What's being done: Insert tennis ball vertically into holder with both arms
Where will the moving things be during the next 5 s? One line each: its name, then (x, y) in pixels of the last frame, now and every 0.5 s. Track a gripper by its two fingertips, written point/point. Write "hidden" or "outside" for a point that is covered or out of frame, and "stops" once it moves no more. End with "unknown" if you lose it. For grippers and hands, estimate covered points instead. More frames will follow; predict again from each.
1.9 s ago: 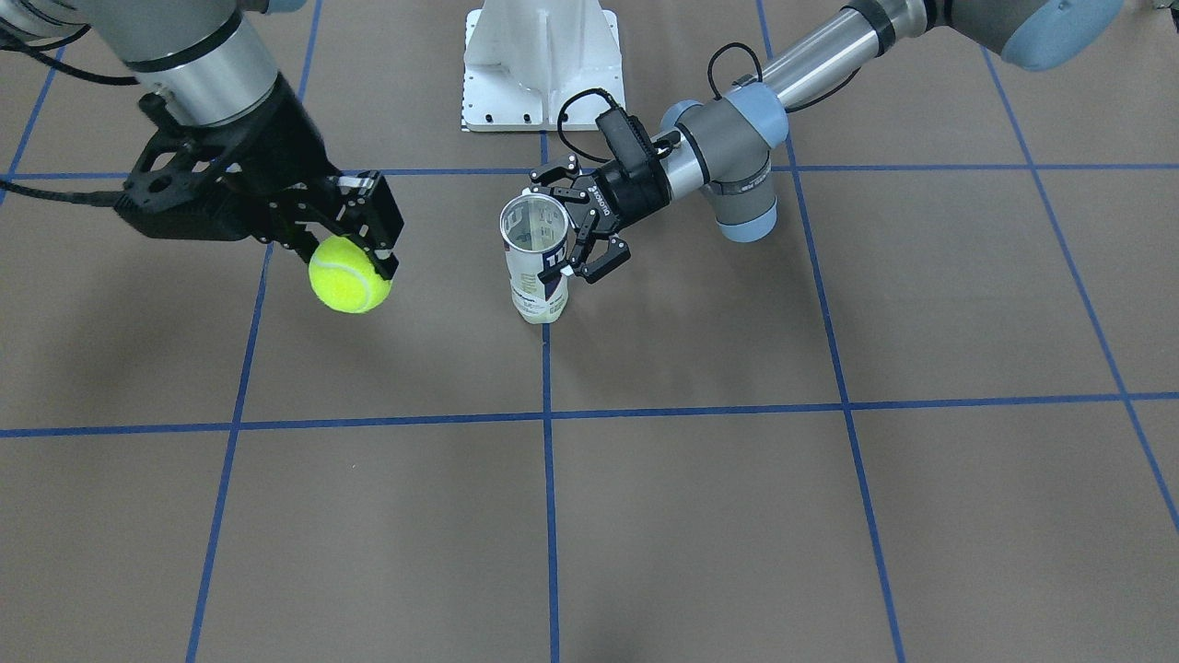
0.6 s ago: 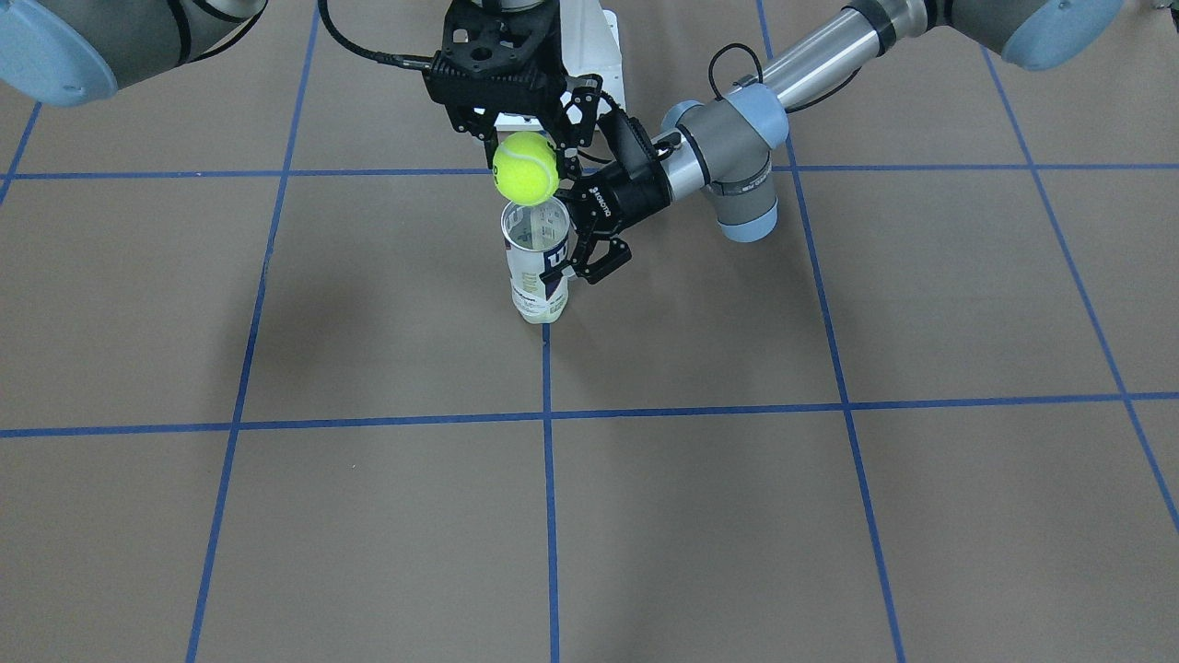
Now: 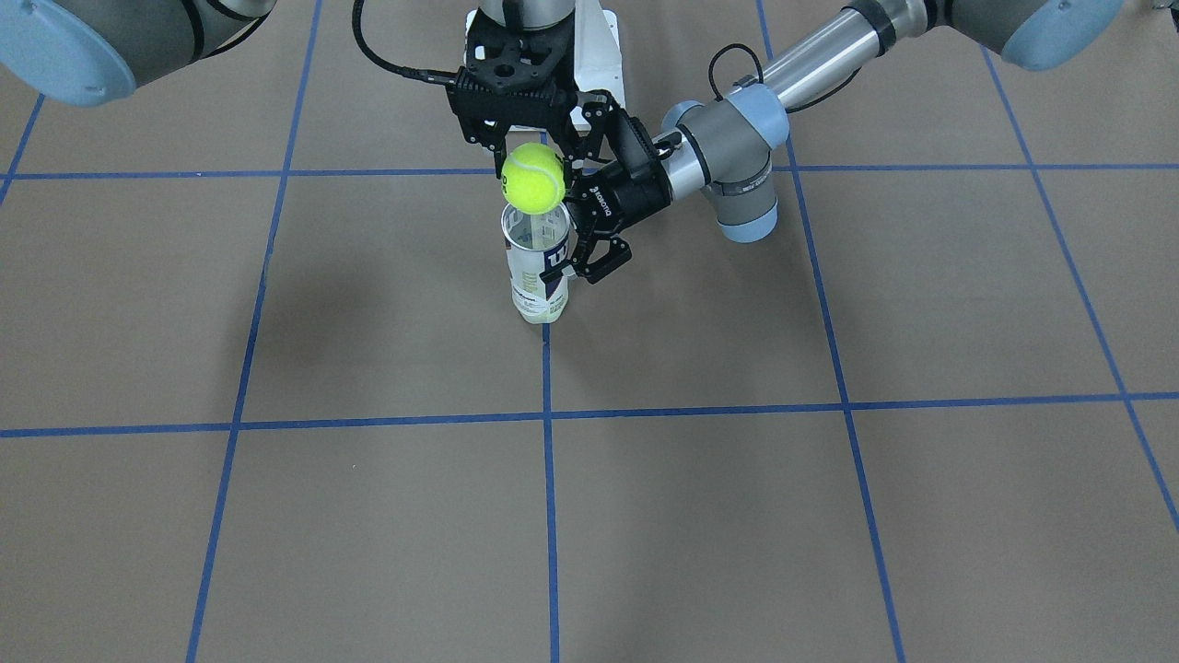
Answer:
yellow tennis ball: (532, 179) (534, 209) (536, 240) (538, 271) stops
robot's left gripper: (539, 279)/(509, 220) (539, 279)/(509, 220) (539, 279)/(509, 220) (539, 279)/(509, 220) (540, 280)/(510, 222) (540, 276)/(510, 217) (540, 260)/(510, 199) (550, 246)/(518, 183) (637, 294)/(591, 235) (833, 363)/(765, 315) (1023, 391)/(944, 353)
robot's right gripper: (567, 184)/(507, 177) (568, 195)/(510, 186) (571, 203)/(514, 196) (582, 197)/(501, 188) (582, 193)/(501, 184) (556, 192)/(470, 187) (457, 229)/(364, 227) (285, 295)/(178, 299) (81, 404)/outside outside outside

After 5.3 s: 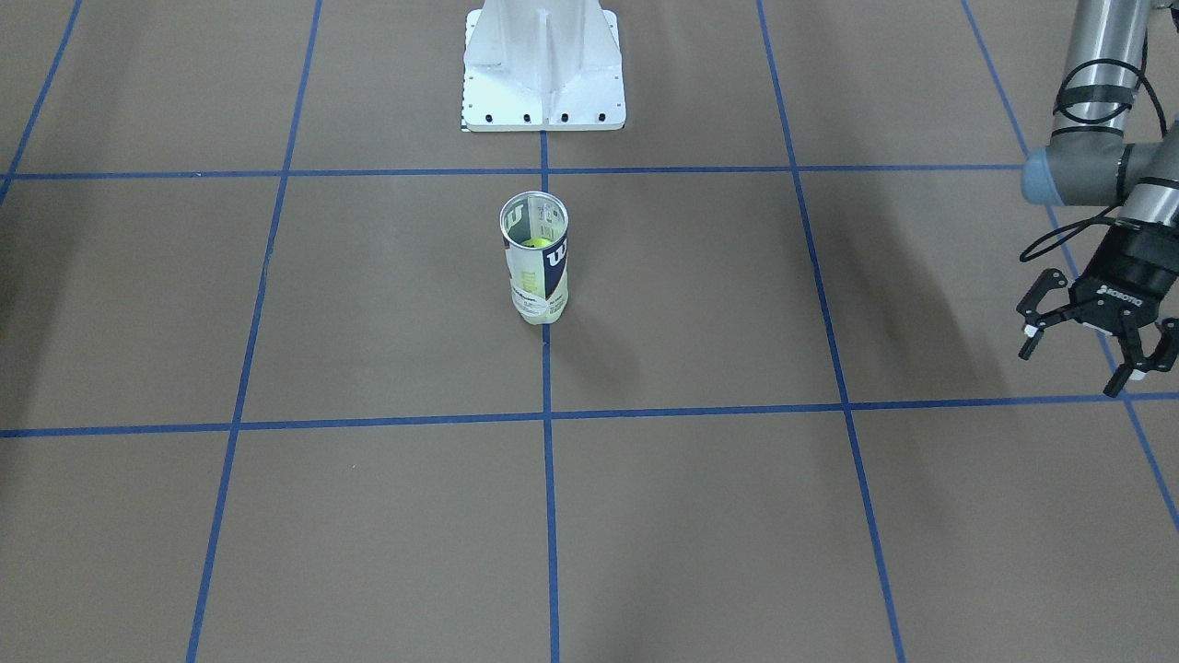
robot's left gripper: (1102, 396)/(1022, 362) outside/(1108, 354) outside/(1136, 352) outside/(1139, 325) outside/(1156, 297) outside outside outside outside stops

